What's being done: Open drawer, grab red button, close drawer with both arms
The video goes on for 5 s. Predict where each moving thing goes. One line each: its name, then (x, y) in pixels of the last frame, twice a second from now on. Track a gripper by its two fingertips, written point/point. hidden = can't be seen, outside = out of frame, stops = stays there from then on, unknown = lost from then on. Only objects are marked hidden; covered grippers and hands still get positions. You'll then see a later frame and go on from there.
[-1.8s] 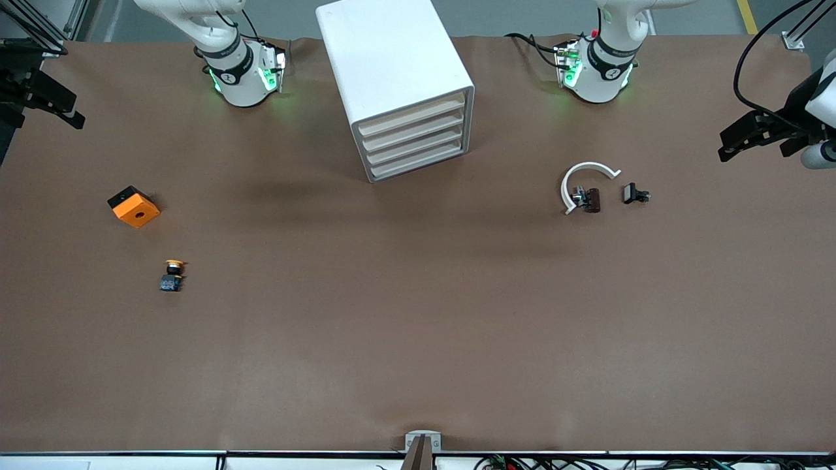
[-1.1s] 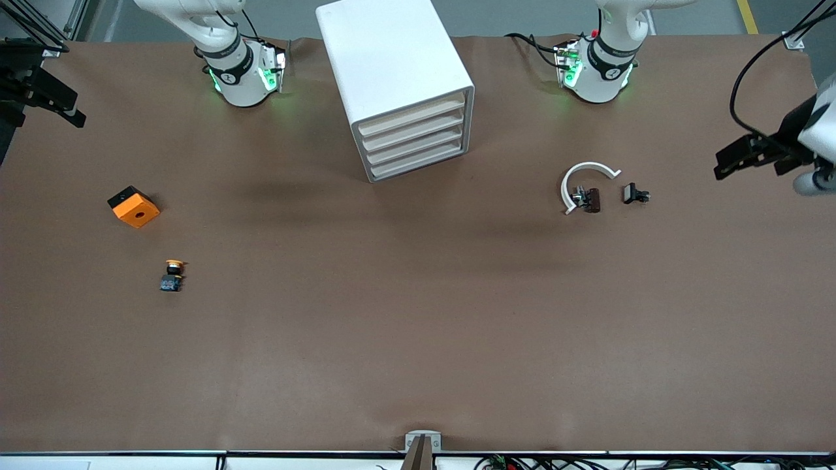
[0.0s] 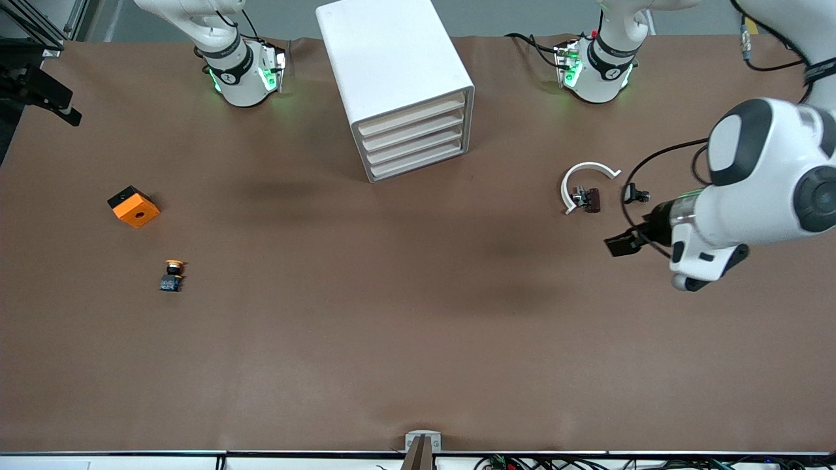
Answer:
robot's left gripper: (607, 244)/(642, 221) (544, 240)/(566, 205) (514, 228)/(518, 190) (507, 207)/(504, 172) (459, 185)/(456, 153) (434, 175)/(431, 151) (420, 165)/(417, 146) (411, 153)/(409, 133) (406, 144)/(404, 125) (401, 130)/(400, 125) (402, 130)/(402, 128)
robot's right gripper: (21, 120)/(78, 121) (28, 125)/(83, 126) (67, 164)/(116, 165) (64, 164)/(114, 167) (65, 159)/(114, 167) (69, 161)/(117, 169) (70, 161)/(118, 169) (72, 163)/(119, 170) (87, 165)/(132, 171) stops

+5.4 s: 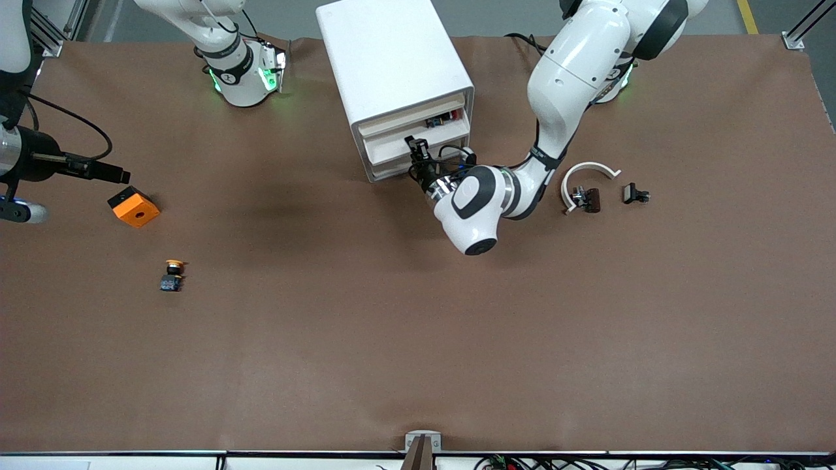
white drawer: (414, 129) (418, 139) (420, 147) stops
red push button: (443, 117) (449, 131) (452, 141) stops
robot's left gripper: (407, 141)/(407, 138) (414, 156)/(414, 153) (418, 173)/(417, 168) (427, 211)/(423, 182) (488, 249)/(482, 205) (574, 271)/(576, 223) (642, 268)/(656, 224) (712, 225)/(737, 189) (751, 201)/(789, 173) (735, 176)/(780, 157) (731, 162)/(782, 150)
robot's right gripper: (83, 168)/(127, 178) (128, 159)/(168, 182) (180, 152)/(213, 186) (248, 149)/(275, 187) (305, 148)/(324, 188) (378, 137)/(394, 174) (415, 135)/(430, 169) (425, 130)/(440, 162) (435, 131)/(451, 163) (447, 139)/(457, 160) (452, 142)/(460, 157)

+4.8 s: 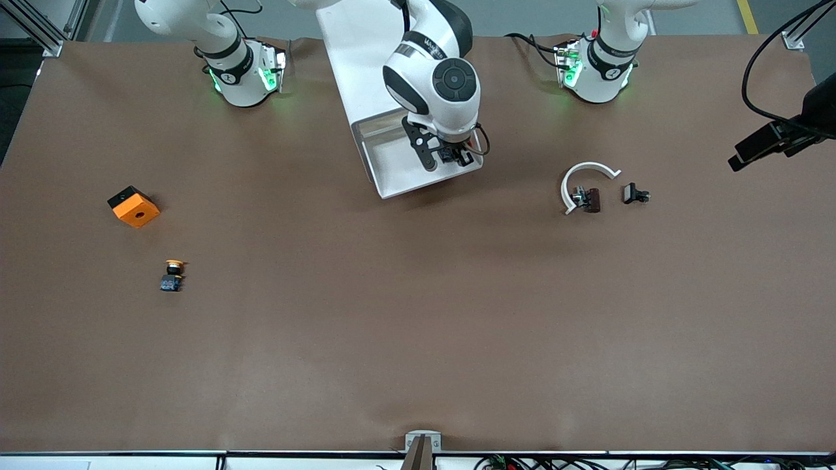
white drawer: (422, 151) (422, 151) (422, 151) (422, 151) (422, 151) (422, 151) (422, 151) (421, 149) (419, 144) (417, 139) (415, 133)
red push button: (453, 146) (453, 146) (410, 175) (312, 218) (251, 238) (217, 246) (209, 255) (203, 263) (206, 266) (210, 269) (214, 272)
robot's left gripper: (734, 166)/(783, 152) (721, 163)/(772, 152) (644, 202)/(692, 197) (559, 209)/(601, 203) (520, 205)/(558, 200) (493, 197)/(529, 188) (476, 192)/(511, 183) (455, 181)/(490, 174) (435, 160)/(470, 154) (430, 153)/(465, 148) (426, 148)/(461, 143)
robot's right gripper: (449, 142)/(457, 157) (443, 144)/(454, 157) (392, 174)/(411, 179) (299, 213)/(320, 213) (235, 238)/(254, 238) (209, 244)/(226, 246) (201, 254)/(217, 256) (194, 261)/(210, 263) (197, 265)/(213, 266) (206, 269)/(221, 271) (205, 271)/(221, 273)

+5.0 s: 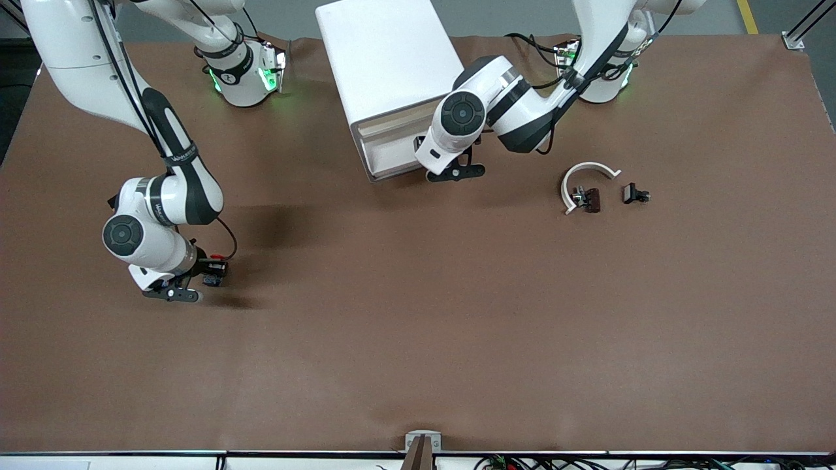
robot's left gripper: (426, 148)/(461, 143) (419, 146)/(454, 142) (416, 144)/(450, 140) (407, 135)/(441, 132) (403, 132)/(439, 128) (404, 151)/(439, 146) (404, 166)/(438, 160) (397, 164)/(430, 157) (391, 155)/(424, 148) (387, 151)/(420, 145) (405, 196)/(438, 184)
robot's right gripper: (205, 271)/(221, 273) (207, 275)/(223, 276) (196, 270)/(229, 274) (167, 259)/(206, 260) (118, 225)/(162, 225) (81, 214)/(129, 215) (69, 210)/(119, 211) (51, 169)/(103, 170) (40, 149)/(95, 150) (49, 155)/(103, 155) (50, 144)/(104, 143)

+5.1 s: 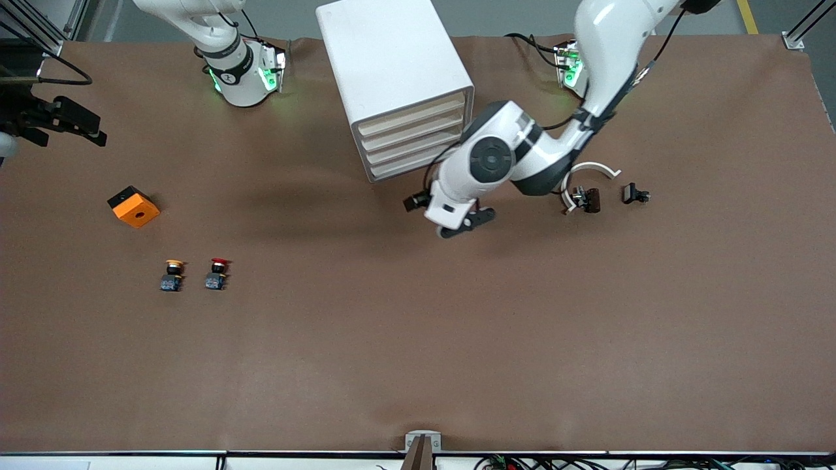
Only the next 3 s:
robot's left gripper: (411, 203)/(444, 190) (482, 256)/(514, 237) (554, 263)/(590, 241) (625, 238)/(671, 219) (713, 189)/(766, 178) (713, 162)/(767, 156) (718, 153)/(772, 147)
robot's right gripper: (50, 142)/(103, 142) (50, 138)/(103, 138) (44, 139)/(99, 139) (36, 140)/(91, 141) (35, 134)/(91, 135) (37, 127)/(91, 128) (36, 126)/(91, 127)

